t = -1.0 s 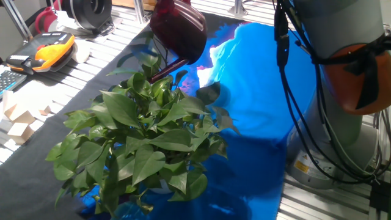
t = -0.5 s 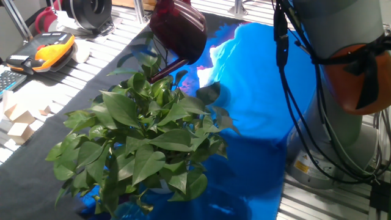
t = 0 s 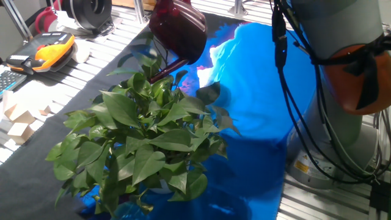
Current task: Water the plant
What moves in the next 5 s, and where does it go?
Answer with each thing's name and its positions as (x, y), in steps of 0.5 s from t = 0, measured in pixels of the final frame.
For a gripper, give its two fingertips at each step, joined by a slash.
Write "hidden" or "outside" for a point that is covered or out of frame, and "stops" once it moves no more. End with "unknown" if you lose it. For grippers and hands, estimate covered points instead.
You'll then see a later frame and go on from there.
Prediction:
dark red watering can: (178, 33) (178, 33) (180, 34) (180, 36) (180, 42) (181, 48) (184, 59) (187, 65) (188, 70) stops
gripper: outside outside (163, 1)/outside (165, 5)/(179, 2) (163, 14)/(176, 11) (164, 22)/(177, 19) (168, 33)/(180, 29) (173, 41)/(184, 37) (174, 48)/(185, 44) (174, 50)/(185, 47) (175, 52)/(186, 48)

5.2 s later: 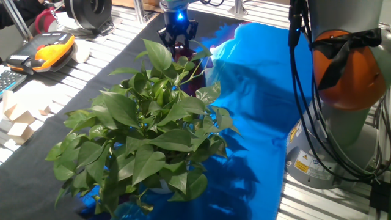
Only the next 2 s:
gripper: (175, 52)/(186, 49) (175, 53)/(186, 49) (174, 53)/(186, 49) (172, 43)/(185, 39) (174, 30)/(180, 28)

